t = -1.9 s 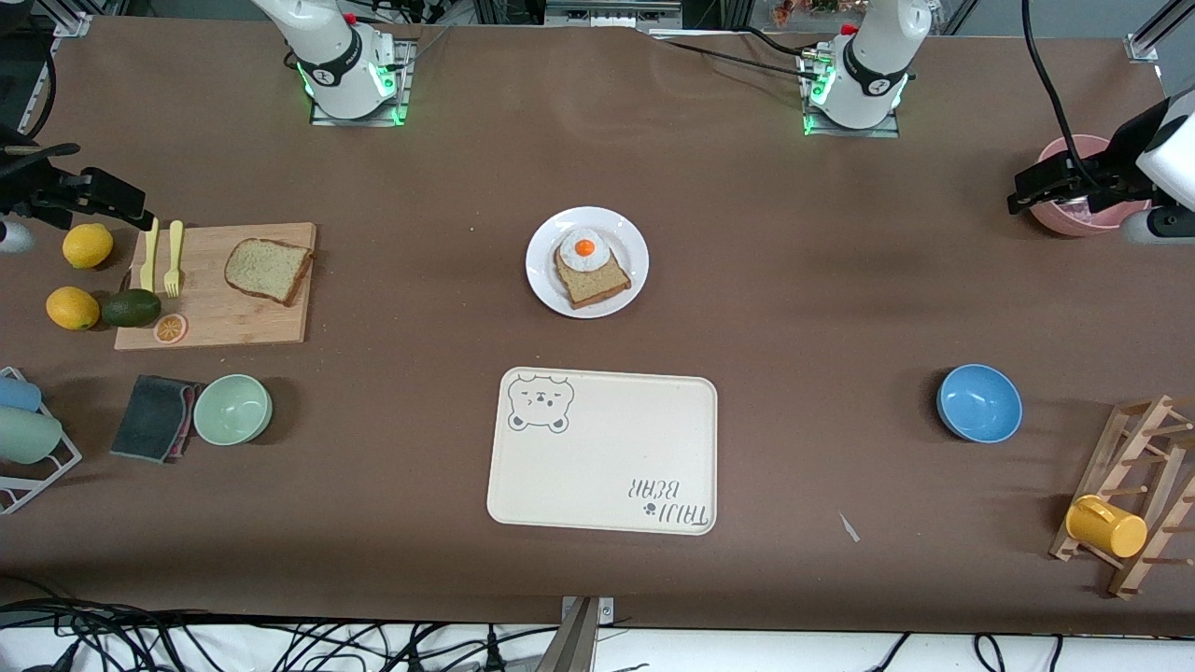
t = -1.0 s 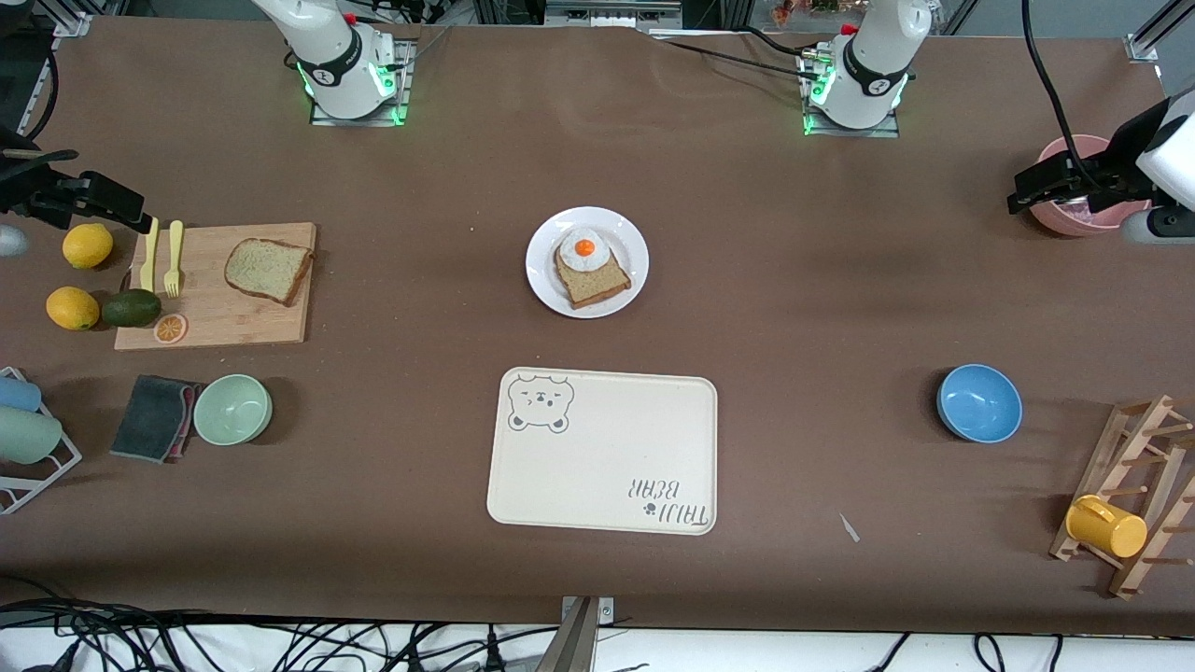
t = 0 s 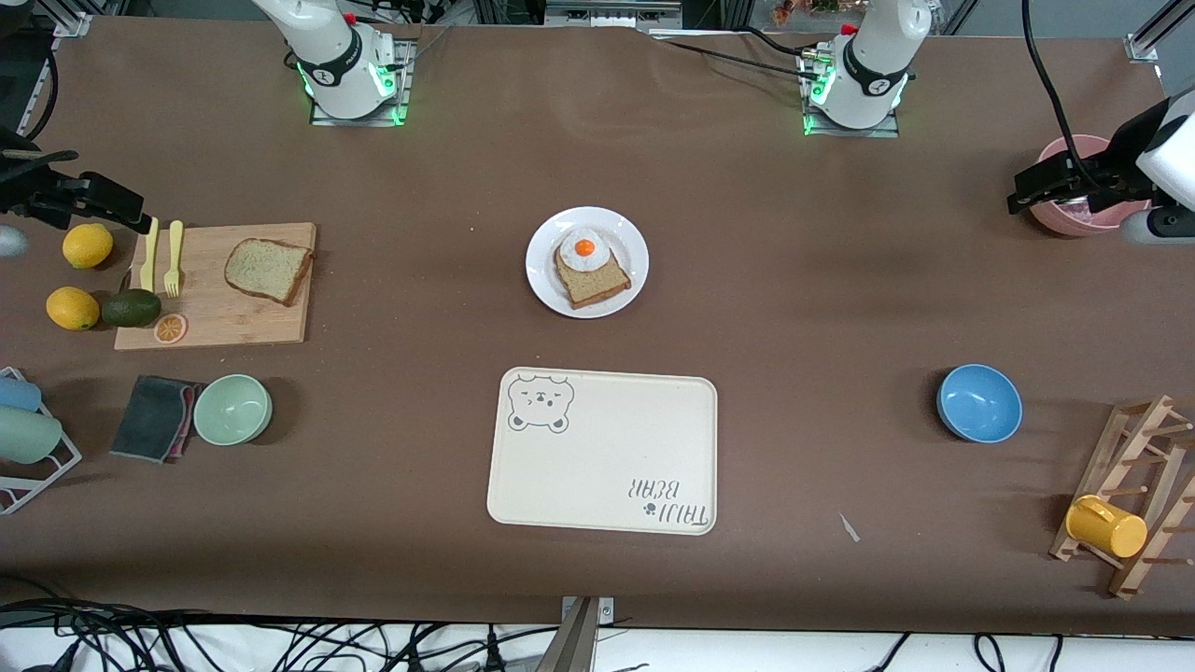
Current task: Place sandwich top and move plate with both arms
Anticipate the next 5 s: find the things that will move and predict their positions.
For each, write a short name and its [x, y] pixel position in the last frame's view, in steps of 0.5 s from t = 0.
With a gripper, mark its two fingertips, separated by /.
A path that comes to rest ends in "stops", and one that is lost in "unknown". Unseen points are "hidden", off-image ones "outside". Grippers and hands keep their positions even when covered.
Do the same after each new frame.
plain bread slice: [267, 271] [267, 271] [267, 271] [267, 271] [267, 271] [267, 271] [267, 271] [267, 271] [267, 271] [267, 264] [325, 254]
robot's right gripper: [73, 223]/[146, 227] [73, 222]/[146, 227] [94, 241]/[165, 246] [178, 275]/[238, 279] [231, 257]/[283, 266] [244, 259]/[291, 272] [259, 268]/[300, 280] [274, 268]/[302, 278] [288, 272]/[294, 274] [277, 263]/[280, 264] [348, 243]/[351, 243]

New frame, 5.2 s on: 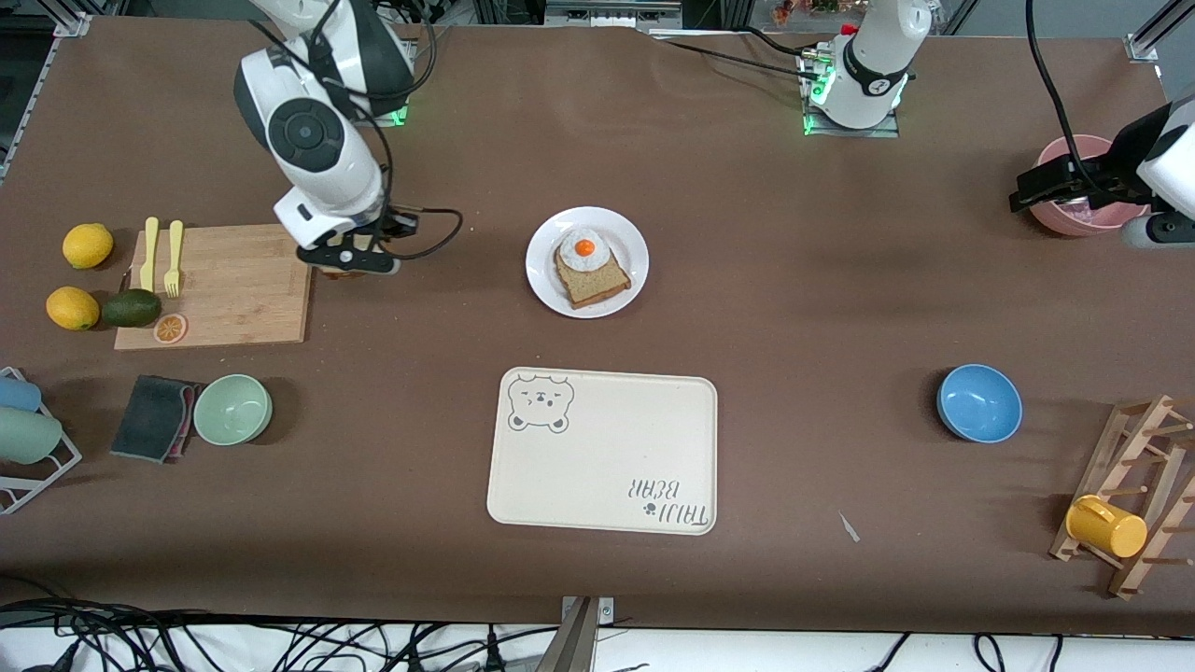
plain bread slice: [351, 250] [477, 248] [554, 251] [577, 258] stops
robot's left gripper: [1013, 204]/[1086, 202] [1012, 213]/[1083, 210] [1008, 221]/[1078, 217] [1008, 224]/[1077, 220] [1011, 224]/[1080, 219] [1005, 235]/[1073, 231] [958, 265]/[1022, 264] [903, 281]/[962, 283] [849, 286]/[901, 289] [791, 278]/[835, 279] [732, 265]/[771, 263]
robot's right gripper: [381, 236]/[384, 236] [515, 232]/[518, 233] [585, 238]/[587, 238] [589, 236]/[600, 238] [536, 245]/[586, 257] [378, 270]/[437, 285] [217, 260]/[280, 272] [134, 225]/[201, 237] [120, 240]/[190, 246] stops

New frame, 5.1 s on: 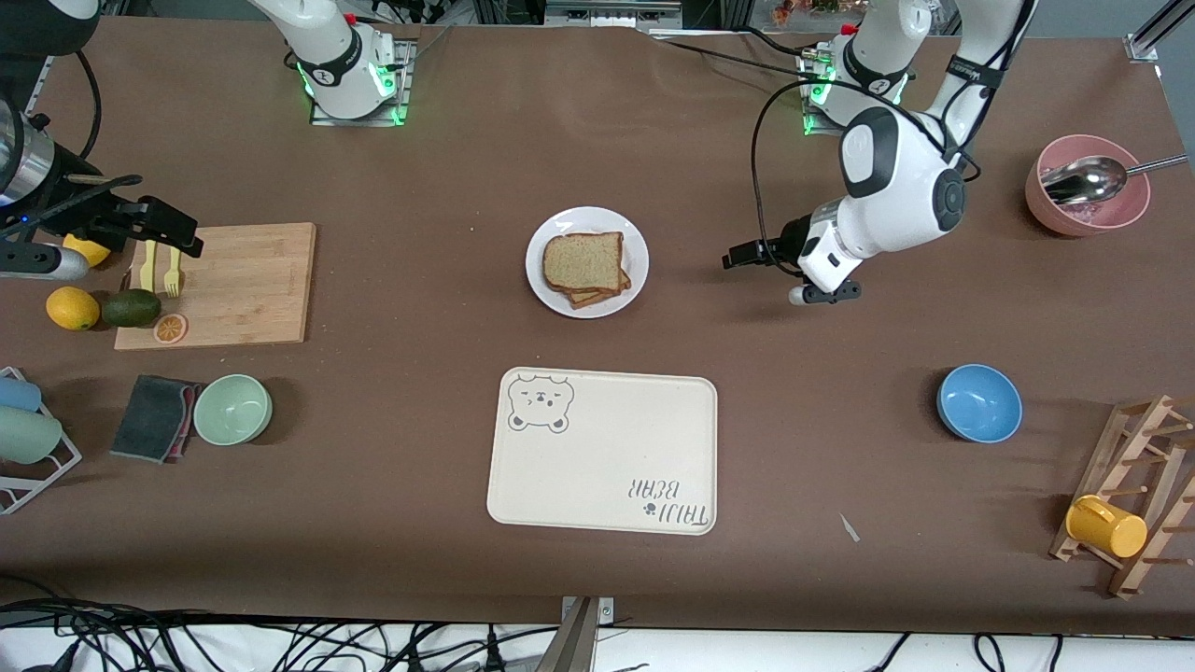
robot's left gripper: [724, 262]/[762, 260] [696, 260]/[725, 258] [667, 251]/[688, 253] [644, 243]/[662, 246] [633, 242]/[650, 244] [629, 245]/[642, 246] [629, 249]/[641, 250] [627, 249]/[637, 251] [626, 250]/[632, 250] stops

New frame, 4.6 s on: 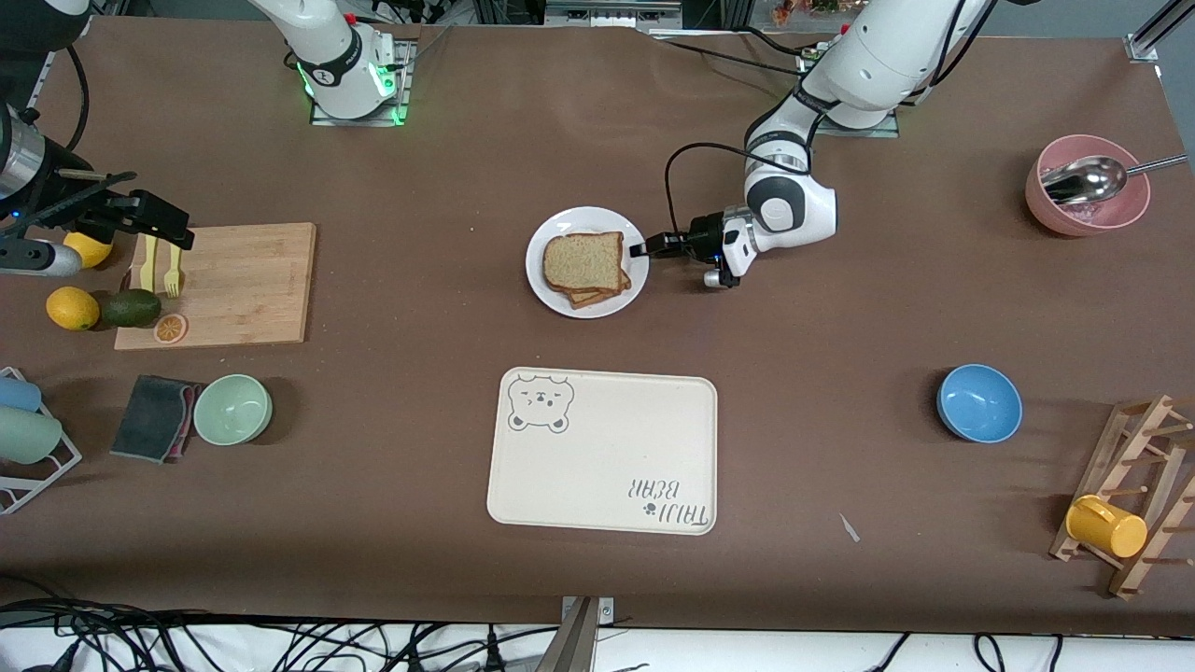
plain bread slice: [583, 261] [581, 275] [582, 288] [584, 300] [586, 328] [589, 378] [595, 418] [599, 434] [603, 451] stops
white round plate: [586, 261] [583, 270] [583, 283] [584, 296] [584, 324] [585, 372] [589, 412] [594, 428] [599, 444] stops
bread slice with fried egg: [592, 271] [588, 283] [589, 295] [590, 308] [591, 335] [593, 385] [598, 423] [602, 440] [606, 457] stops
robot's left gripper: [630, 253]/[633, 253] [626, 256]/[626, 256] [631, 264]/[632, 264] [628, 274]/[629, 275] [629, 300]/[630, 300] [626, 350]/[627, 350] [632, 385]/[633, 384] [637, 400]/[638, 400] [636, 412]/[637, 412] [640, 415]/[641, 415] [640, 419]/[648, 416]

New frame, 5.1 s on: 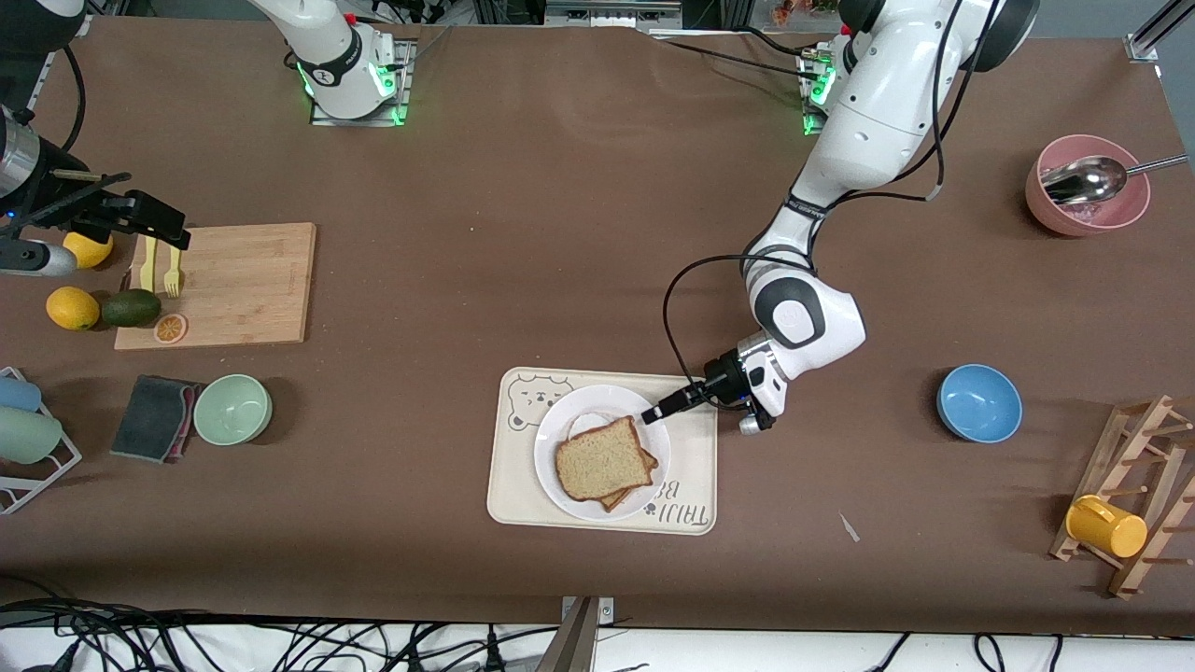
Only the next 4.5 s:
robot's left gripper: [643, 419]/[652, 416] [678, 406]/[690, 403] [718, 378]/[739, 376] [764, 343]/[796, 346] [836, 286]/[885, 293] [903, 241]/[967, 245] [966, 209]/[1041, 209] [994, 208]/[1072, 206] [999, 220]/[1077, 217] [999, 226]/[1078, 224]
robot's right gripper: [111, 237]/[183, 242] [111, 237]/[183, 242] [99, 235]/[171, 243] [100, 234]/[171, 245] [99, 234]/[170, 245] [79, 231]/[152, 243] [78, 231]/[151, 243] stops

